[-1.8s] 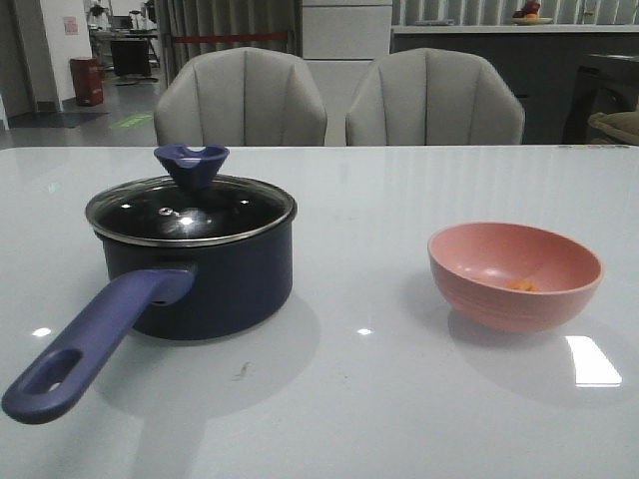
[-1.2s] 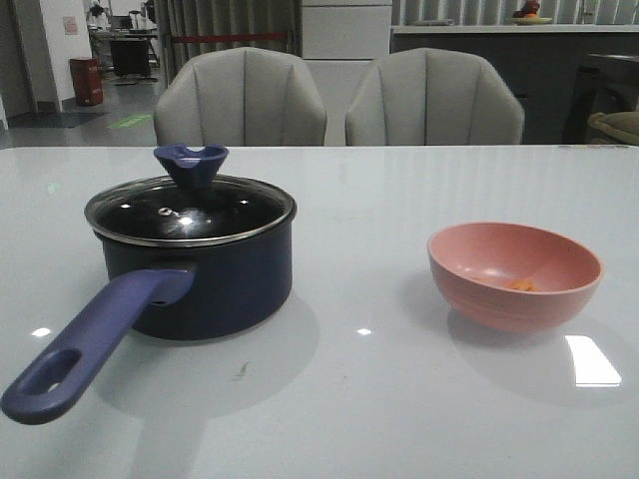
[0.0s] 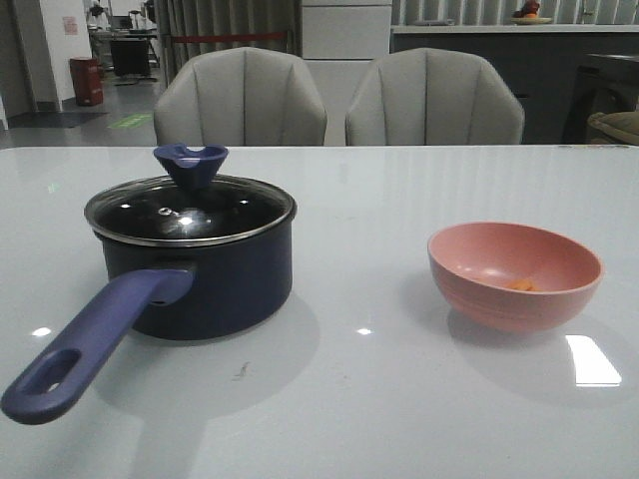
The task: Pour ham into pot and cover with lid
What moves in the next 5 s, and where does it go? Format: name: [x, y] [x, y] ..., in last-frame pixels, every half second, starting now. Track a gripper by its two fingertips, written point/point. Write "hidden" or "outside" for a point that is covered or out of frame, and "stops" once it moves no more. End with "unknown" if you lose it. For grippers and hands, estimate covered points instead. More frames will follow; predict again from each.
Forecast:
glass lid with blue knob: [191, 204] [191, 204] [191, 204] [191, 204] [191, 204] [191, 204] [191, 204] [191, 204] [190, 203] [182, 195] [98, 182]
left gripper: outside outside outside [0, 72]/[36, 65] [66, 97]/[125, 91] [148, 136]/[237, 132] [151, 166]/[241, 165] [151, 167]/[242, 166] [155, 176]/[240, 174] [148, 167]/[231, 165] [72, 151]/[112, 147]

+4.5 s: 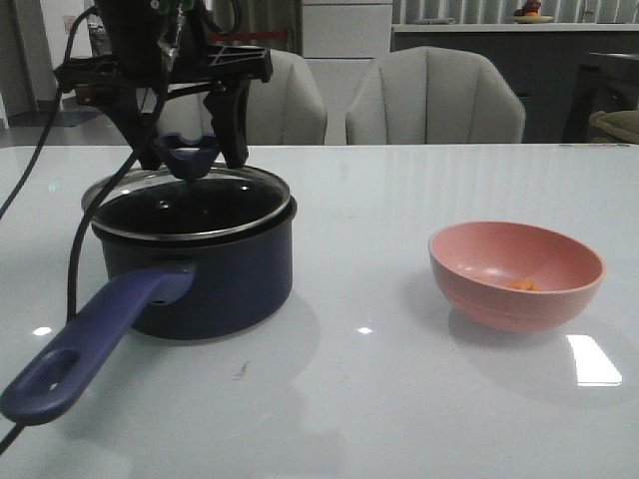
glass lid with blue knob: [186, 196] [101, 183] [17, 172] [16, 262] [19, 286] [20, 292] stops
left gripper: [152, 168]/[237, 166] [75, 152]/[118, 148] [0, 137]/[0, 130] outside [0, 277]/[3, 271] [0, 239]/[1, 234] outside outside outside outside outside

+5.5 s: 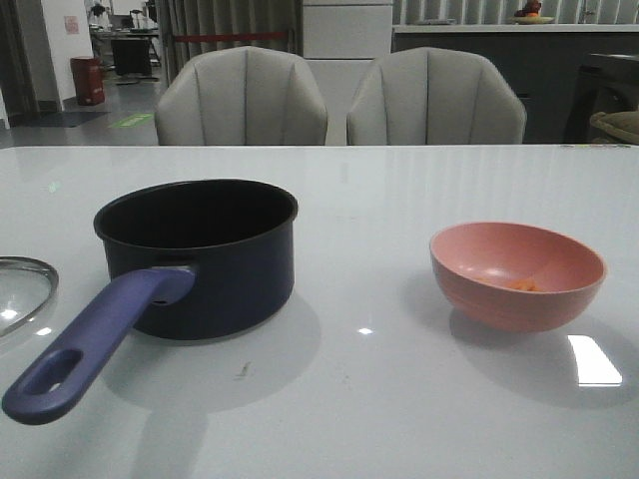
pink bowl: [516, 275] [516, 275] [512, 271] [475, 231] [388, 179] [240, 121] [195, 75] [208, 74] [210, 120] [204, 148] [203, 93]
orange ham slices: [519, 287] [519, 287] [517, 284] [480, 244] [390, 198] [239, 157] [198, 126] [222, 137] [236, 156] hidden hidden
right gripper: outside [572, 221]/[637, 220] [560, 265]/[594, 268] [521, 231]/[546, 233] [426, 170]/[453, 174] [260, 98]/[295, 113] [211, 74]/[244, 84] [228, 103]/[256, 109] [241, 165]/[263, 168] [239, 196]/[259, 196] [221, 106]/[248, 110]

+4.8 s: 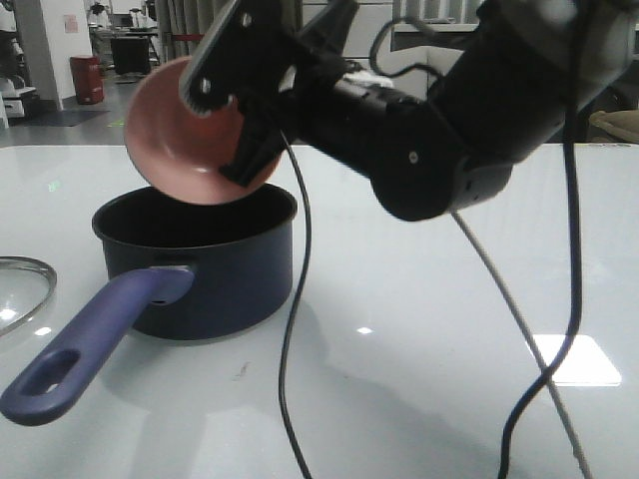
pink bowl: [204, 130] [202, 48] [239, 60] [461, 74] [497, 190] [512, 257] [513, 271] stops
right gripper: [229, 177]/[252, 180] [212, 20]/[245, 25] [292, 48]/[324, 48] [497, 70]/[527, 70] [536, 188]/[564, 187] [551, 254]/[579, 254] outside outside outside outside outside

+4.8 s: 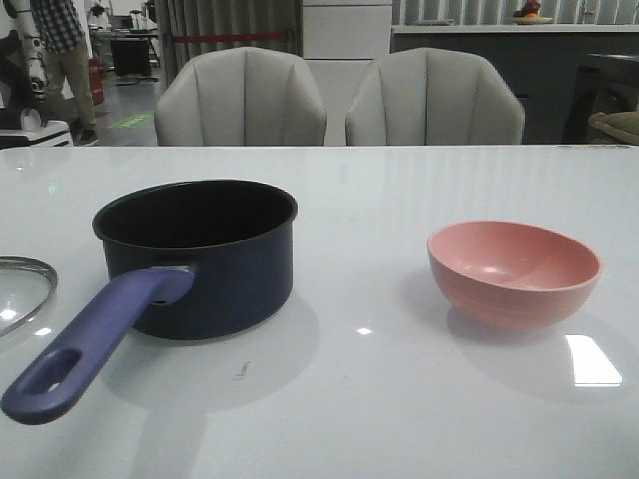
glass lid with blue knob: [20, 292] [20, 292] [20, 292] [20, 292] [20, 292] [20, 292] [20, 292] [21, 279] [22, 264] [33, 159] [152, 153]
left gripper: outside outside outside outside outside [0, 253]/[0, 247] [0, 273]/[3, 267] [0, 262]/[3, 256] [0, 245]/[2, 239] [0, 132]/[42, 128] [111, 121]/[184, 121]

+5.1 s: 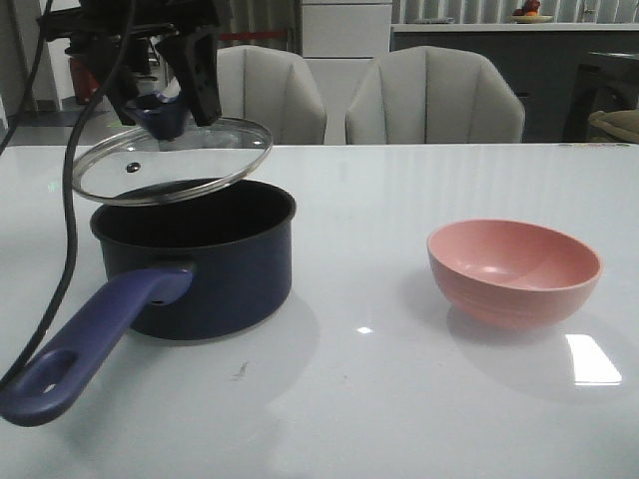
glass lid with blue knob: [173, 156] [193, 196] [193, 196] [191, 200] stops
left gripper: [131, 123]/[208, 124] [158, 165]/[233, 167] [158, 165]/[233, 167] [152, 164]/[236, 167] [148, 111]/[236, 112] outside outside outside outside outside outside

